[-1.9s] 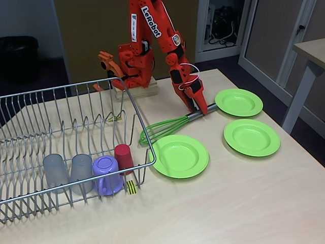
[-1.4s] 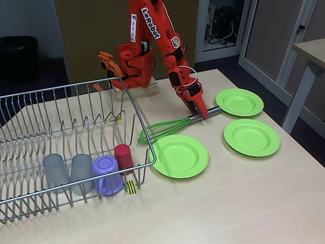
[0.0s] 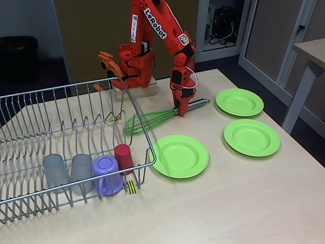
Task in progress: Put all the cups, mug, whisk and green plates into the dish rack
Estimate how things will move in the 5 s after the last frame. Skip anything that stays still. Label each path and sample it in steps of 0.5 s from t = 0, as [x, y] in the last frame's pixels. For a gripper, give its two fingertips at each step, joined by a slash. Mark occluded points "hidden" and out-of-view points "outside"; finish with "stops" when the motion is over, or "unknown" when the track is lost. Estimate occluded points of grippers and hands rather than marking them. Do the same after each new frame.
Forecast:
green whisk with metal handle: [162, 116] [168, 104] [207, 87] [155, 86] [69, 99] [48, 132] [47, 156] [47, 171] [47, 181] stops
red cup: [124, 159] [124, 159] [124, 159] [124, 159] [124, 159] [124, 159] [124, 159] [128, 160] [133, 161] stops
translucent grey cup: [56, 173] [56, 173] [56, 173] [56, 173] [56, 173] [56, 173] [56, 178] [56, 184] [56, 189] stops
translucent grey cup: [82, 174] [82, 174] [82, 174] [82, 174] [82, 174] [82, 174] [82, 174] [83, 178] [84, 181] stops
gripper: [169, 112]/[170, 114] [177, 99]/[178, 100] [212, 79]/[215, 79] [181, 84]/[184, 84] [91, 101]/[93, 102] [72, 136]/[73, 138] [72, 156]/[72, 158] [71, 167]/[72, 171] [71, 163]/[73, 171] [86, 124]/[90, 127] [164, 111]/[176, 116]

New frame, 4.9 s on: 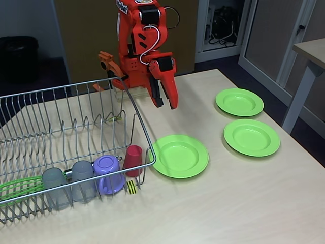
green plate: [179, 156] [179, 156] [179, 156] [180, 160] [184, 172] [182, 175] [184, 158] [193, 141] [194, 140] [190, 145] [193, 148]
gripper: [159, 110]/[171, 112] [166, 116]/[174, 128] [168, 130]/[176, 143] [166, 141]/[171, 153] [162, 154]/[164, 163] [162, 159]/[162, 161] [171, 137]/[172, 138] [184, 118]/[184, 118] [184, 115]/[184, 115] [173, 130]/[173, 130] [171, 135]/[175, 139]

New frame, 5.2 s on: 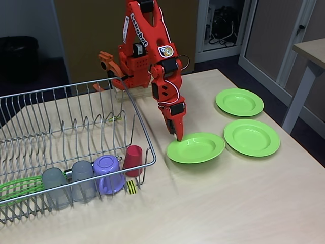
green plate: [196, 148] [197, 153] [198, 150] [200, 147] [201, 150] [201, 150] [200, 149] [199, 146] [198, 142] [204, 131] [214, 119]
gripper: [171, 134]/[176, 140] [173, 128]/[179, 134] [170, 130]/[179, 142] [172, 134]/[178, 147] [172, 125]/[179, 139] [181, 121]/[189, 135] [184, 129]/[191, 142] [181, 140]/[182, 144] [182, 136]/[183, 138] [201, 112]/[201, 112] [207, 102]/[207, 102]

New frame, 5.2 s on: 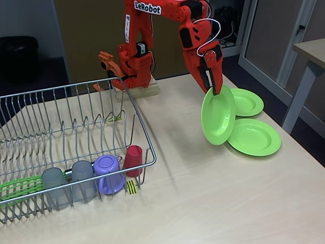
green plate: [218, 114] [192, 97] [113, 95] [79, 104] [75, 109] [66, 116] [58, 128] [57, 132] stops
gripper: [213, 96]/[213, 96] [186, 76]/[186, 75] [103, 72]/[103, 72] [80, 82]/[80, 82] [77, 87]/[77, 87] [63, 93]/[63, 93] [55, 105]/[55, 105] [62, 113]/[55, 114] [108, 102]/[107, 102] [190, 102]/[196, 102] [205, 115]/[227, 120]

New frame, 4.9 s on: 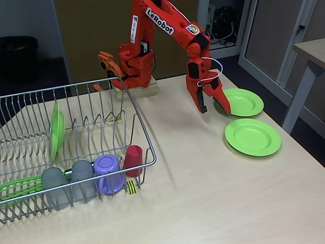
green plate: [253, 137] [253, 137] [253, 137] [253, 138] [246, 139] [234, 141] [240, 126] [236, 107] [218, 82] [163, 95] [108, 107]
gripper: [204, 113]/[225, 118] [211, 117]/[232, 124] [214, 124]/[234, 134] [209, 134]/[219, 143] [210, 144]/[212, 146] [213, 132]/[214, 133] [229, 112]/[229, 112] [240, 91]/[240, 91] [203, 64]/[203, 64] [136, 75]/[136, 75] [103, 87]/[103, 87]

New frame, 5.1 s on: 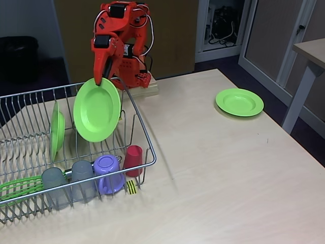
green plate: [97, 110] [87, 115] [78, 120] [76, 124] [73, 127] [71, 129] stops
gripper: [100, 87]/[100, 87] [85, 94]/[85, 94] [75, 99]/[75, 99] [64, 95]/[64, 95] [63, 104]/[63, 104] [75, 104]/[67, 101] [94, 99]/[91, 97] [193, 97]/[199, 98] [238, 89]/[236, 100] [245, 102]/[237, 116] [232, 112]/[229, 118]

